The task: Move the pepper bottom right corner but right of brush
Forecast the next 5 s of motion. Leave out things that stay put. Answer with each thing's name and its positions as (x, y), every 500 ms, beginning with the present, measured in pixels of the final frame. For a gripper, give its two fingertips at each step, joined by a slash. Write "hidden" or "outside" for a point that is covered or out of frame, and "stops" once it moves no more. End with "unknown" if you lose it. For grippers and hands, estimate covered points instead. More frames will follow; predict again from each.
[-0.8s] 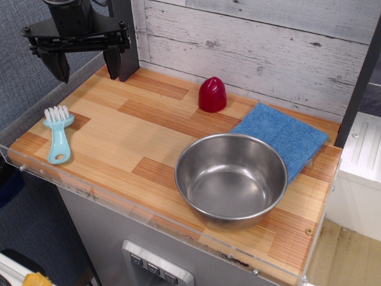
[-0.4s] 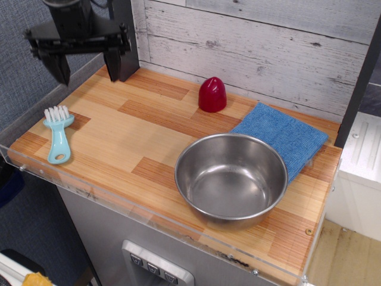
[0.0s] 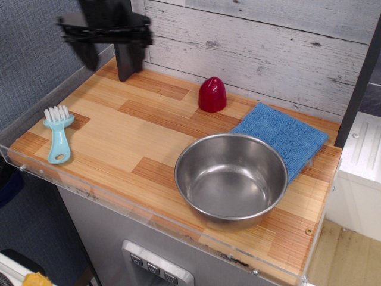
red toy pepper: (213, 95) (213, 95) (213, 95) (211, 94) (210, 92) (209, 93) (206, 87) (164, 73) (129, 95) (111, 120) (108, 142)
black robot gripper: (92, 70)/(138, 71) (138, 69)/(178, 76) (167, 77)/(204, 86) (183, 86)/(217, 95) (189, 92)/(220, 101) (193, 97)/(221, 105) (188, 91)/(217, 99) (143, 79)/(175, 85) (109, 100)/(140, 108) (92, 123)/(120, 134) (88, 143)/(115, 157)

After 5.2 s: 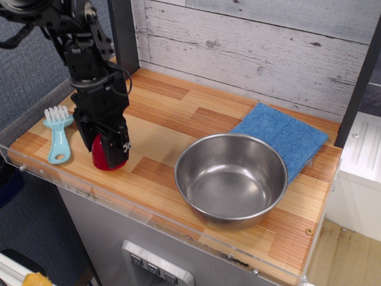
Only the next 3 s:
red toy pepper: (110, 151) (110, 157) (110, 159) (112, 160) stops
black robot gripper: (90, 151)/(115, 166) (91, 156)/(115, 172) (89, 157)/(118, 175) (96, 141)/(124, 159) (102, 125)/(130, 143) (105, 77)/(135, 96) (107, 63)/(137, 80)

